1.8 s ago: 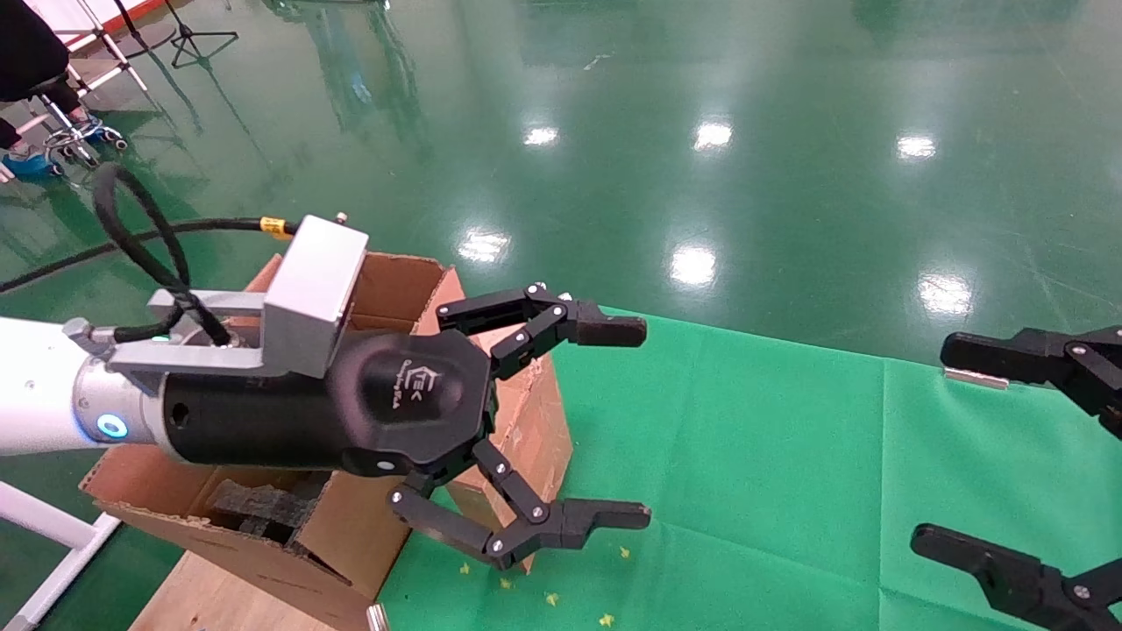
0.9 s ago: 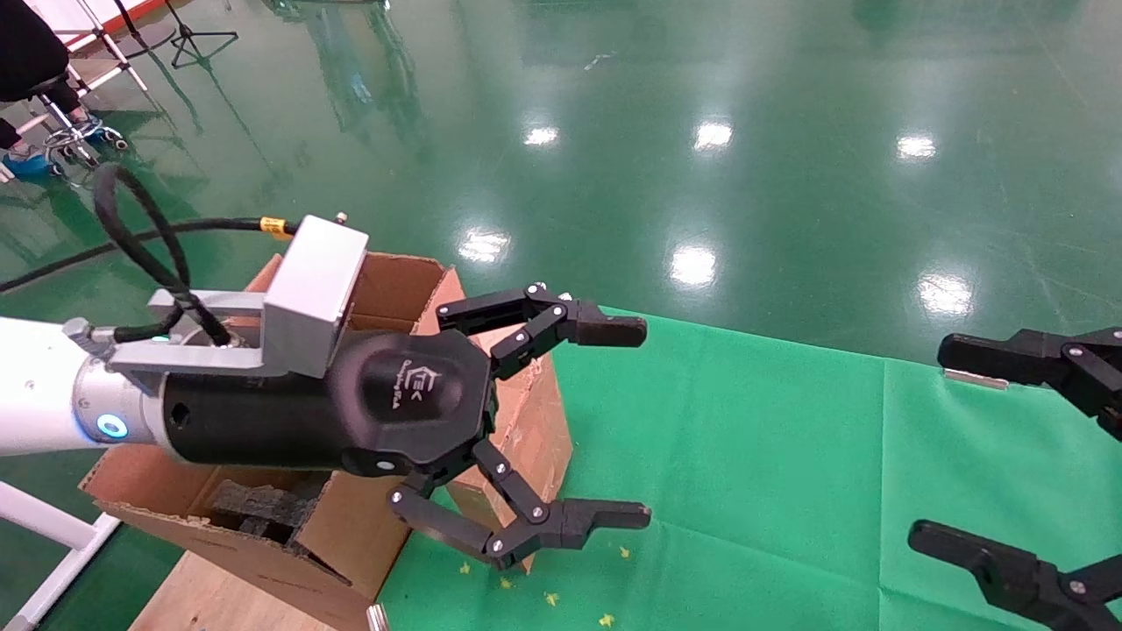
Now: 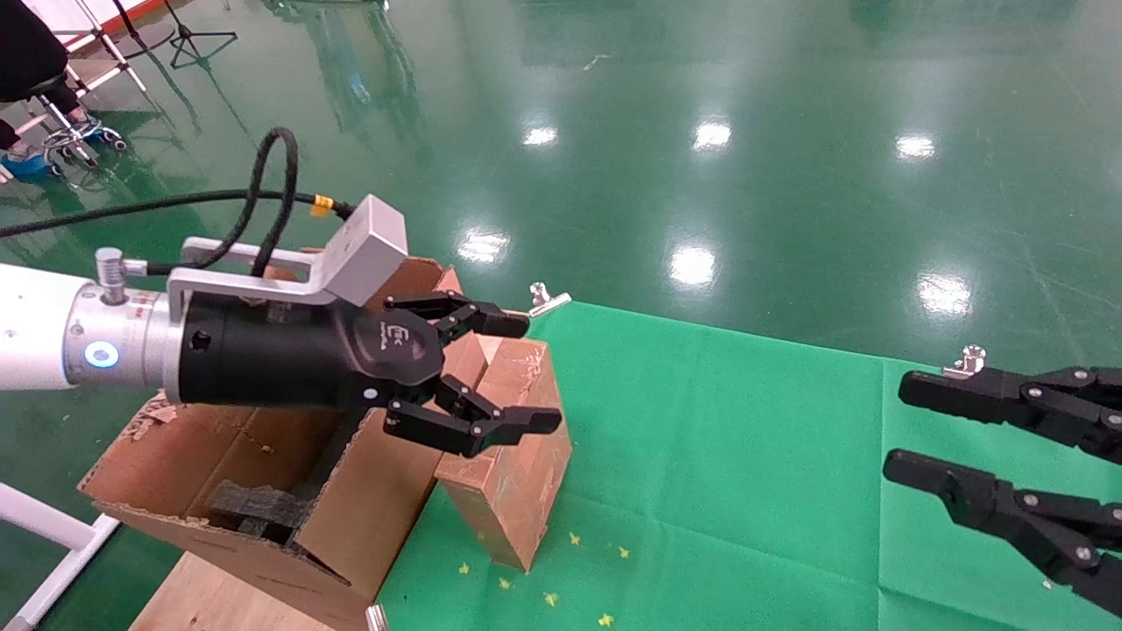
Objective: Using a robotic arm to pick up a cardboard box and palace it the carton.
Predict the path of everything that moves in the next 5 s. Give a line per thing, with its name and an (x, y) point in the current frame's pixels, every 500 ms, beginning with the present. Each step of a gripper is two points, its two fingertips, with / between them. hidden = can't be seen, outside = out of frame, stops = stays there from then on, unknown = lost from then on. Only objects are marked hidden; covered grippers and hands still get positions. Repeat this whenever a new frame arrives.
small taped cardboard box: (507, 450) (507, 450) (507, 450) (507, 450) (507, 450) (507, 450) (507, 450) (508, 457) (534, 350) (361, 202) (236, 213)
robot's left gripper: (552, 414)/(532, 335) (526, 414)/(496, 358) (527, 404)/(488, 357) (529, 407)/(481, 373) (535, 437)/(486, 402) (532, 442)/(483, 408) (531, 442)/(490, 413) (525, 435)/(504, 420) (527, 310)/(518, 305) (345, 129)/(337, 126) (203, 217)/(194, 214)
robot's right gripper: (1074, 530)/(1086, 435) (1064, 490)/(1068, 464) (1065, 481)/(1066, 472) (1065, 481)/(1066, 472) (1065, 482)/(1067, 471) (1066, 500)/(1073, 455) (1082, 546)/(1097, 425) (1111, 589)/outside (1119, 599)/outside stops

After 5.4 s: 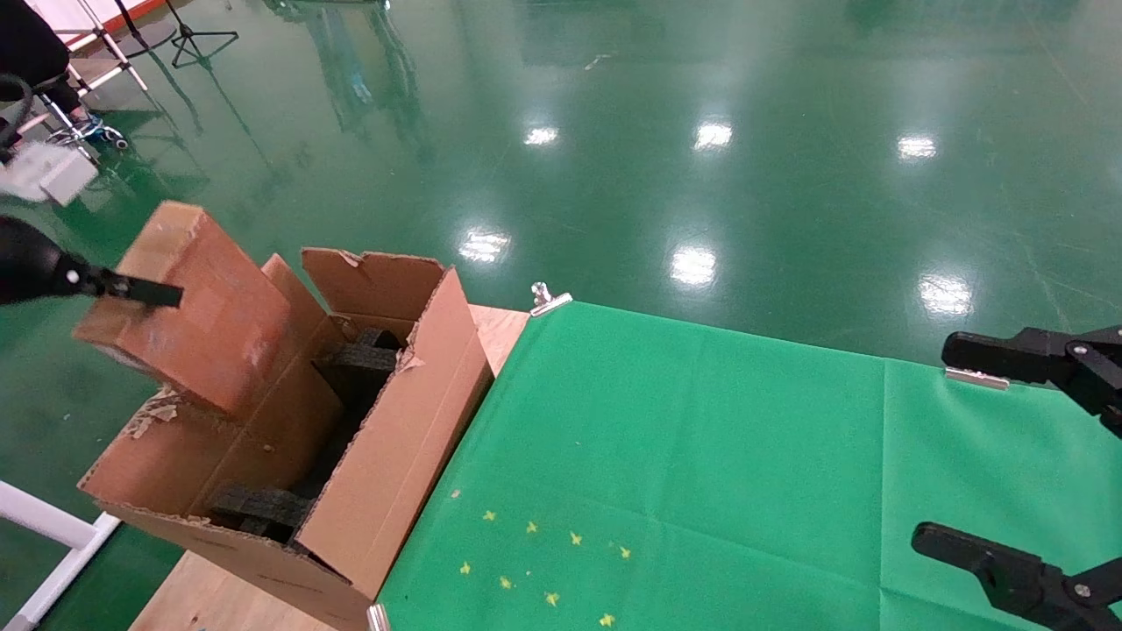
small taped cardboard box: (188, 308) (217, 361) (239, 392) (249, 405) (257, 412) (268, 420) (278, 428) (282, 427) (299, 445) (313, 458) (316, 457)
robot's left gripper: (192, 288)/(184, 285) (205, 342)/(198, 340) (226, 378)/(220, 376) (237, 392)/(230, 390) (253, 395)/(247, 393) (272, 416)/(267, 415) (280, 423)/(274, 422) (280, 418)/(267, 415) (286, 402)/(254, 394) (318, 307)/(269, 302) (375, 185)/(339, 208)

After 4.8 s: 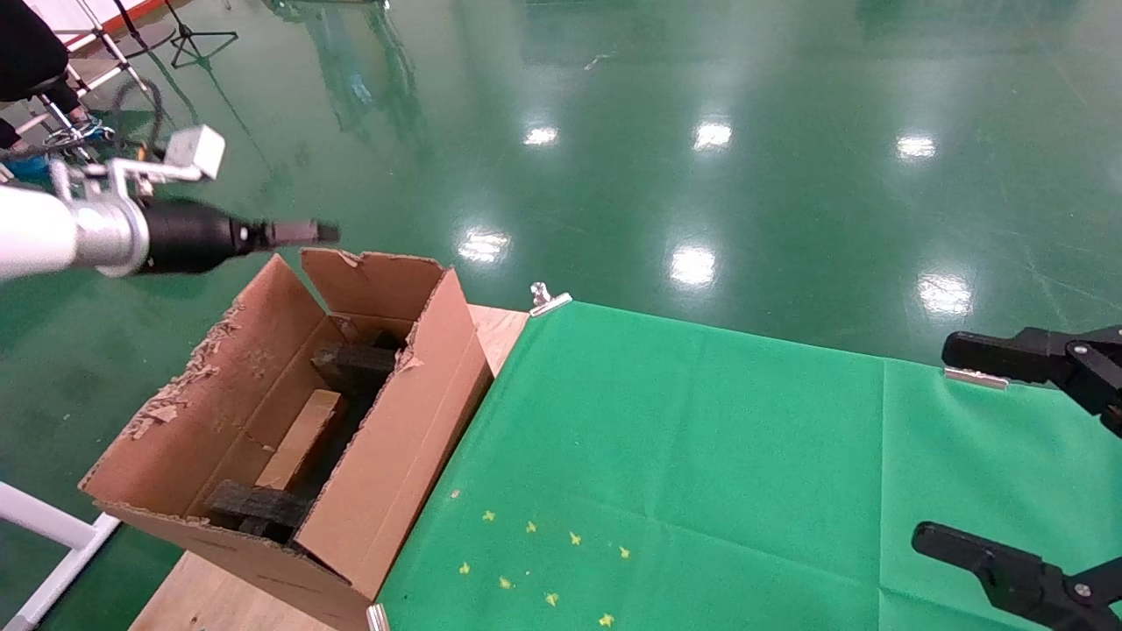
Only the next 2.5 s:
robot's left gripper: (353, 232)/(308, 241) (386, 152)/(360, 185) (437, 169)/(408, 184) (504, 212)/(476, 196) (567, 289)/(544, 231) (621, 422)/(613, 302)

